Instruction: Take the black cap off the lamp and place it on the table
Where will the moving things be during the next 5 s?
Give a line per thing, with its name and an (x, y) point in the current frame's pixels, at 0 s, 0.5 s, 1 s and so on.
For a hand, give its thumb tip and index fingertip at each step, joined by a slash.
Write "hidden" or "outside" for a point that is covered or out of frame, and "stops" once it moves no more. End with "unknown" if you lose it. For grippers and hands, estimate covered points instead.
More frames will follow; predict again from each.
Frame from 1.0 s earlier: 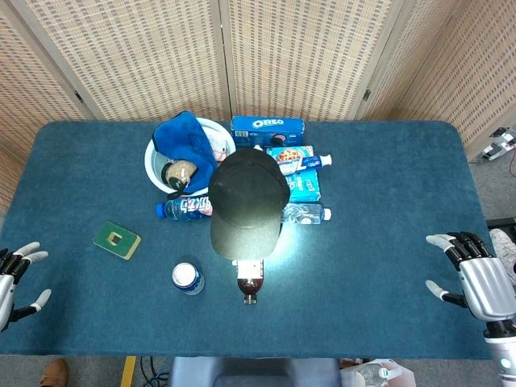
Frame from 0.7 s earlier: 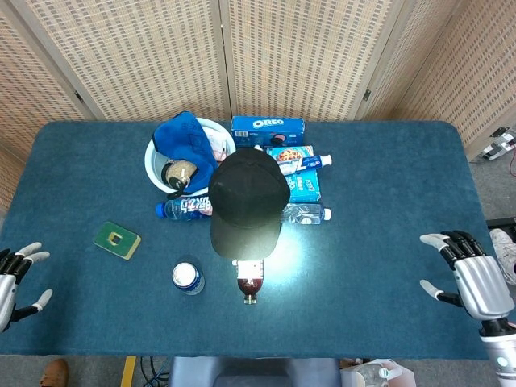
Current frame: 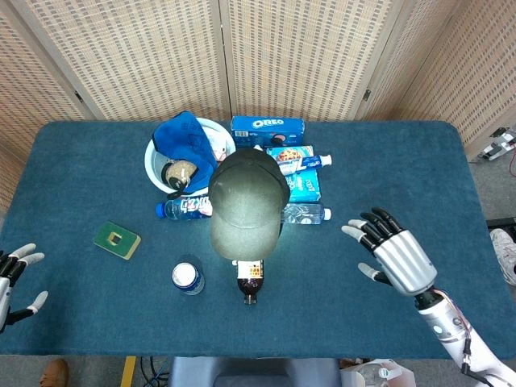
black cap: (248, 203) (248, 203) (248, 203) (248, 203) (245, 203) (245, 202) (244, 198) (247, 197) (245, 193) (238, 174) (248, 148)
right hand: (359, 264)/(342, 228) (319, 264)/(292, 223) (298, 261)/(268, 227) (278, 254)/(247, 227) (258, 252)/(226, 227) (250, 251)/(219, 227) (244, 244)/(217, 220) (239, 235)/(228, 209) (240, 227)/(231, 202) (236, 199)/(228, 169) (251, 171)/(246, 137)

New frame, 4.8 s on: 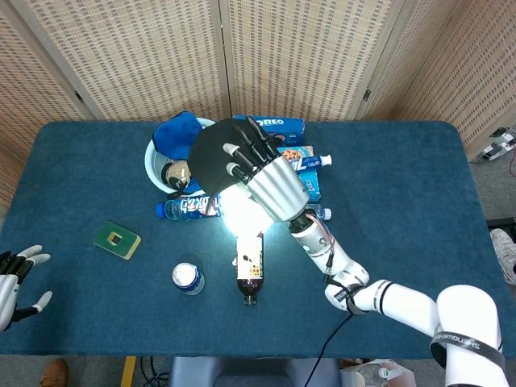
black cap: (231, 158) (275, 133) (316, 118) (343, 141) (357, 162) (359, 176) (358, 186) (360, 198) (362, 209) (363, 215) (364, 217)
right hand: (232, 179)/(225, 147) (280, 158)/(277, 122) (323, 144)/(325, 105) (349, 161)/(352, 129) (362, 179)/(366, 150) (362, 196)/(365, 167) (359, 216)/(360, 183) (358, 238)/(357, 192) (356, 255)/(351, 206) (363, 256)/(360, 208) (391, 252)/(392, 211)

